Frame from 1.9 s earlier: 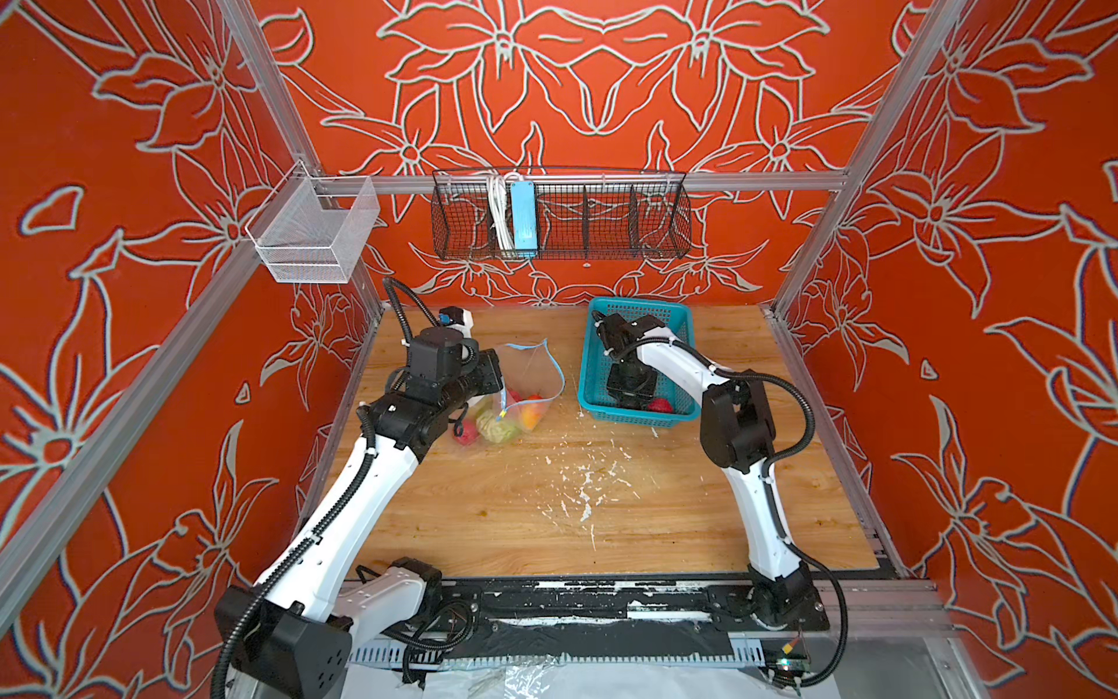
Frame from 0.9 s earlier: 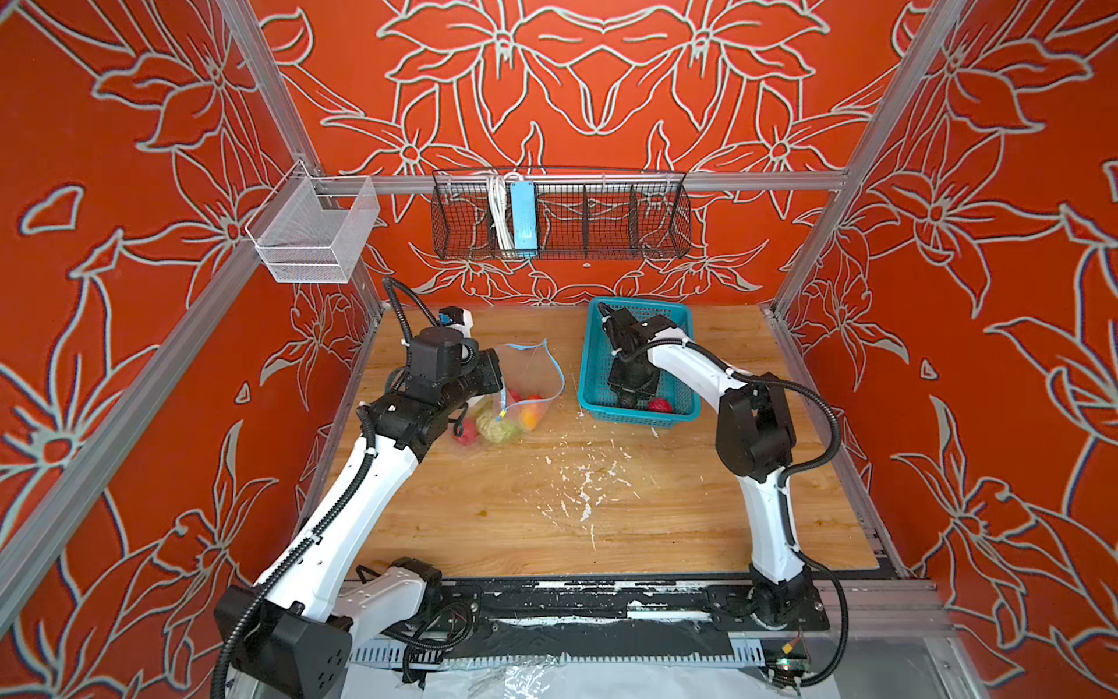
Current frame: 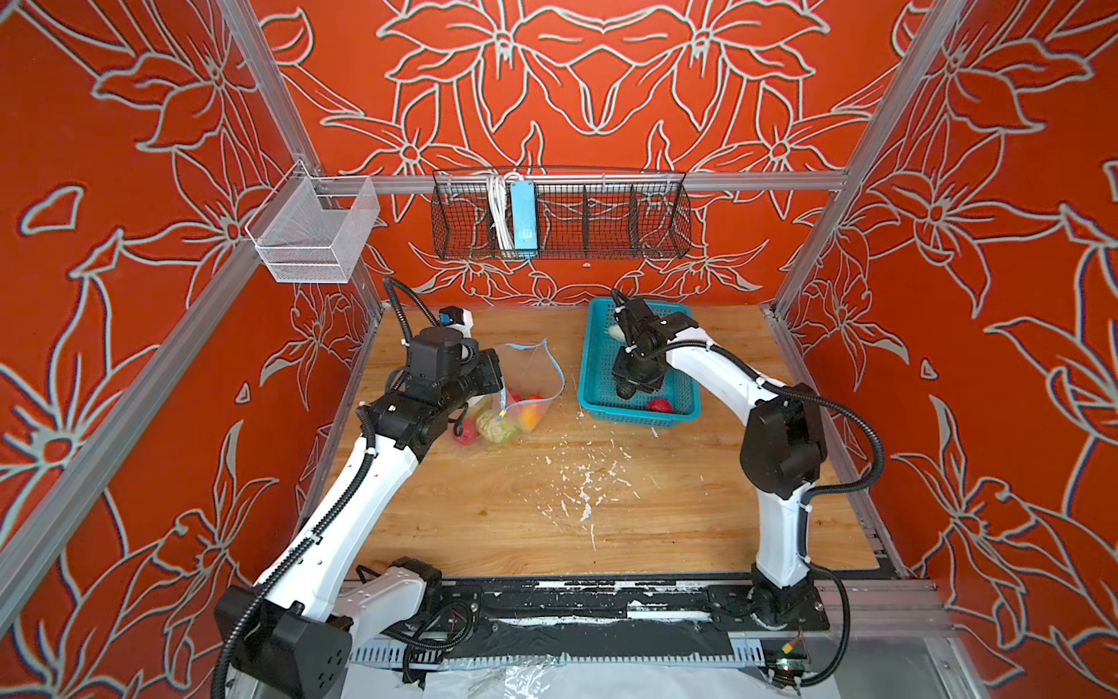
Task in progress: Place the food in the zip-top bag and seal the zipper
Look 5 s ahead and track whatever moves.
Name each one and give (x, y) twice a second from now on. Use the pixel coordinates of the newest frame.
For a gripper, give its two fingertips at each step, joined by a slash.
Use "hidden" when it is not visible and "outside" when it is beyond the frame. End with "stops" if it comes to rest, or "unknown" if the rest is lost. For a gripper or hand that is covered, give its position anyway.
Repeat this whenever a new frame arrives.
dark avocado: (625, 388) (625, 384) (620, 374) (608, 365) (584, 359) (560, 353) (541, 360) (527, 370) (517, 376) (518, 381) (532, 396)
right gripper: (615, 384)/(638, 391) (617, 379)/(638, 388) (613, 369)/(631, 379) (601, 360)/(617, 372) (579, 351)/(590, 368) (558, 343)/(563, 364) (539, 350)/(543, 372) (526, 359)/(529, 382) (515, 366)/(519, 389) stops

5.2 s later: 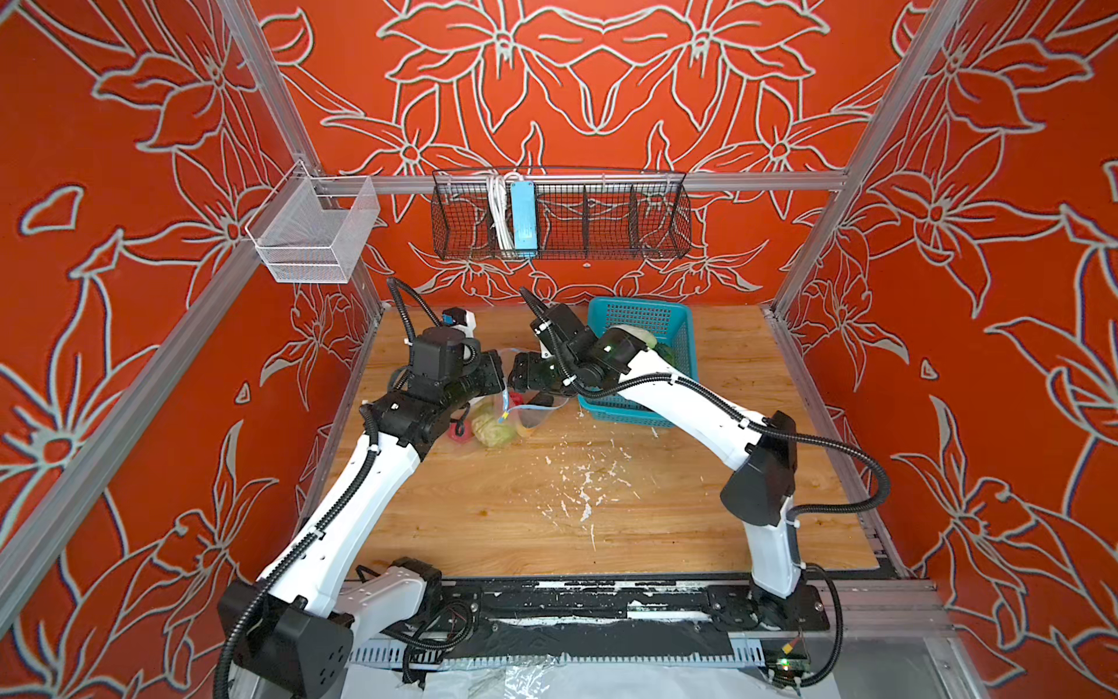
right gripper: (514, 365)/(517, 393) (536, 346)/(538, 372) (576, 341)/(578, 365) (592, 353)/(606, 367) (608, 368)/(633, 376) (631, 385)/(664, 392) (630, 388)/(667, 395) (629, 396)/(672, 401) (632, 401)/(674, 405) (638, 403)/(671, 407) (643, 403)/(669, 407)

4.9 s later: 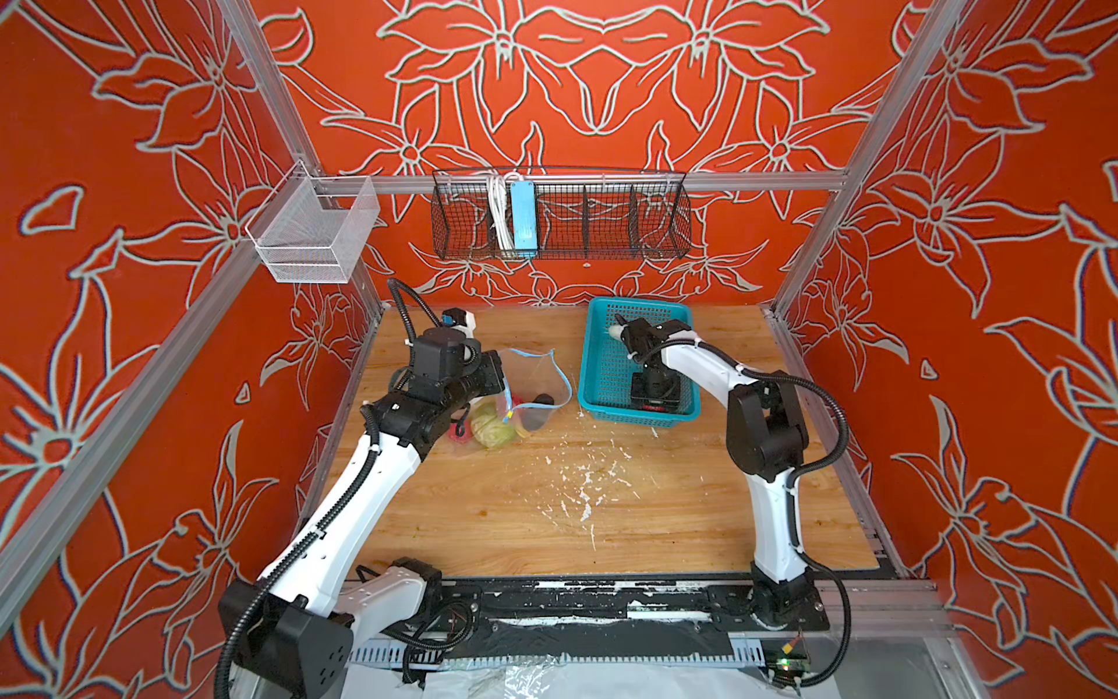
red tomato: (659, 405) (657, 404) (648, 395) (639, 385) (622, 381) (605, 377) (590, 369) (579, 362) (574, 354) (555, 359) (536, 370)
right gripper: (643, 404)/(669, 407) (645, 402)/(669, 405) (638, 391)/(660, 397) (629, 380)/(652, 387) (613, 375)/(634, 384) (596, 371)/(615, 381) (581, 364)/(598, 375) (571, 358)/(585, 371) (568, 347)/(575, 365) (551, 348)/(555, 370) (533, 359)/(536, 382)

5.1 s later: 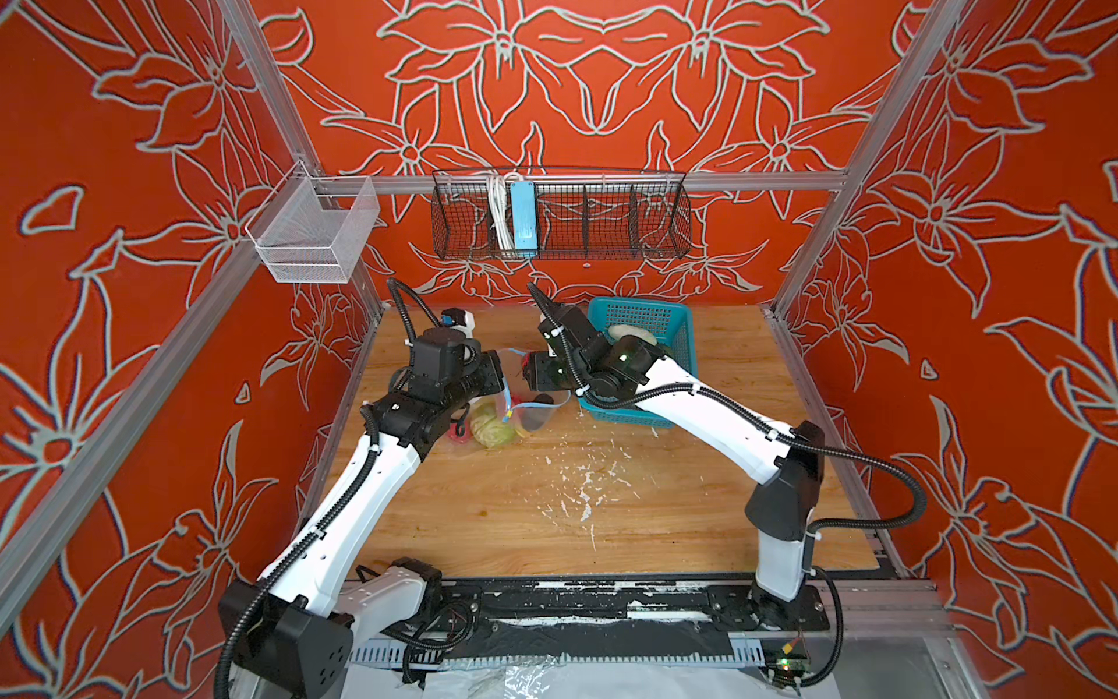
clear zip-top bag: (512, 400) (512, 400) (512, 400) (511, 399) (509, 397) (492, 391) (492, 379) (494, 389) (495, 396) stops
red strawberry-like fruit: (517, 404) (517, 404) (517, 404) (518, 403) (520, 402) (500, 401) (497, 385) (499, 390) stops
dark avocado: (538, 407) (538, 407) (538, 407) (539, 408) (540, 409) (515, 410) (514, 394) (514, 408) (514, 419) stops
red tomato: (533, 372) (528, 377) hidden hidden (554, 384) (533, 389) (530, 369) (533, 387) (534, 399) stops
pale green cabbage: (493, 428) (493, 428) (493, 428) (494, 427) (499, 425) (472, 420) (474, 411) (477, 417) stops
orange mango: (526, 423) (526, 423) (526, 423) (527, 422) (529, 420) (503, 419) (504, 405) (505, 412) stops
pink peach: (459, 432) (459, 432) (459, 432) (461, 432) (466, 433) (437, 426) stops
left gripper: (501, 381)/(503, 384) (501, 381)/(503, 384) (501, 381)/(503, 384) (499, 377)/(500, 381) (492, 367)/(494, 371) (485, 361)/(487, 365) (480, 353)/(481, 356) (486, 361)/(487, 364) (489, 367)/(491, 371) stops
right gripper: (529, 362)/(533, 384) (521, 365)/(526, 390) (521, 363)/(526, 394) (535, 367)/(538, 398) (554, 377)/(556, 404) (570, 374)/(577, 396) (594, 355)/(603, 379) (596, 344)/(609, 366) (597, 340)/(612, 360) (602, 340)/(616, 358) (608, 339)/(620, 356)

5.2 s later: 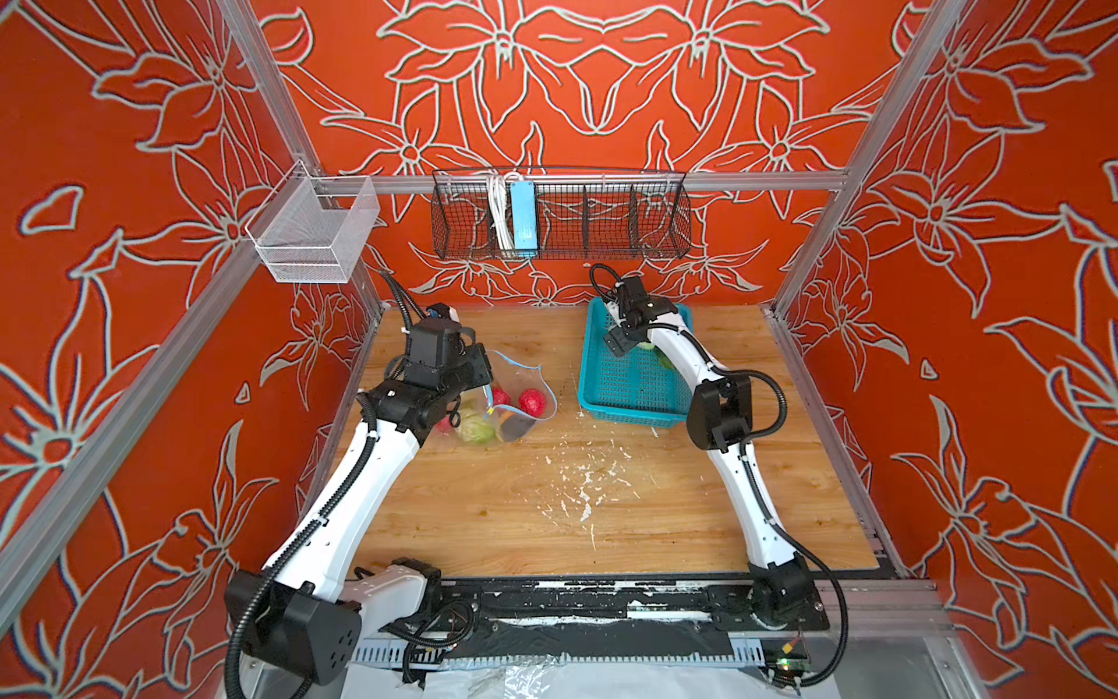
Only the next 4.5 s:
dark avocado: (515, 425) (515, 425) (515, 425) (519, 430) (519, 430) (522, 428) (527, 426) (531, 426) (536, 425) (540, 423)
red tomato: (531, 402) (531, 402) (531, 402) (535, 407) (537, 408) (541, 407) (545, 405) (549, 406) stops
white radish with green leaves: (643, 343) (643, 343) (636, 351) (624, 318) (628, 320) (631, 324) (626, 326) (611, 327) (592, 335) (575, 343)
orange mango: (505, 421) (505, 421) (505, 421) (507, 423) (508, 423) (511, 423) (514, 423) (519, 423) (525, 422) (529, 421)
left gripper: (487, 376)/(489, 379) (489, 376)/(491, 379) (489, 376)/(491, 379) (491, 383)/(493, 386) (496, 380)/(497, 384) (499, 378)/(501, 381) (503, 375)/(505, 378) (509, 373)/(511, 376) (516, 369)/(517, 373) (521, 365)/(522, 369)
right gripper: (610, 339)/(622, 355) (615, 337)/(625, 351) (620, 337)/(636, 344) (611, 302)/(625, 311) (620, 306)/(635, 315) (624, 311)/(640, 320) (620, 315)/(637, 323) (605, 318)/(623, 326) (584, 327)/(603, 335) (566, 336)/(585, 344)

